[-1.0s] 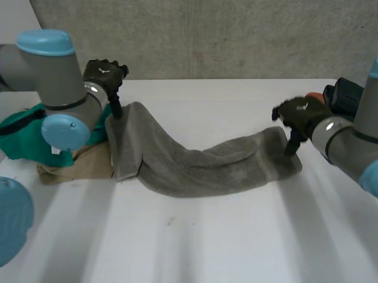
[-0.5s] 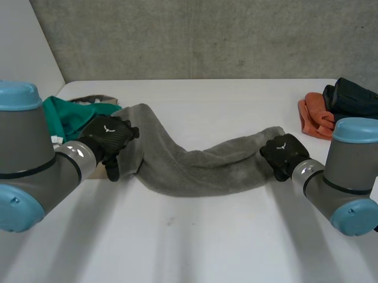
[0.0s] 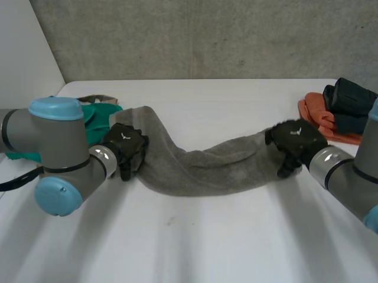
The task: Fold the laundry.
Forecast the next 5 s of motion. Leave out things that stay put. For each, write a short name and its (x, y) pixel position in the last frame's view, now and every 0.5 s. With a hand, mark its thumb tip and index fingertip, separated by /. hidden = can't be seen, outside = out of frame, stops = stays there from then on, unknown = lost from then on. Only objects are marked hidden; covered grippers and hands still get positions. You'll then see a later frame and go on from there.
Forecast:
gray towel: (193, 159) (193, 159) (191, 136) (201, 143) (195, 27) (220, 139) (214, 136) (208, 133) (212, 145) (219, 157) (220, 93)
left robot hand: (125, 179)/(145, 147) (123, 166)/(137, 149) (87, 78)/(95, 66) (91, 86)/(94, 77) (80, 21)/(84, 10) (110, 127)/(115, 116) (102, 112)/(107, 101) (94, 97)/(99, 86) (85, 140)/(93, 130) (80, 167)/(94, 157) (91, 112)/(103, 101)
right robot hand: (281, 175)/(268, 143) (272, 188)/(259, 162) (306, 118)/(298, 106) (312, 90)/(309, 83) (323, 37)/(316, 29) (295, 154)/(286, 117) (294, 171)/(284, 142) (294, 187)/(282, 167) (325, 190)/(315, 179) (359, 172)/(347, 162) (351, 111)/(338, 101)

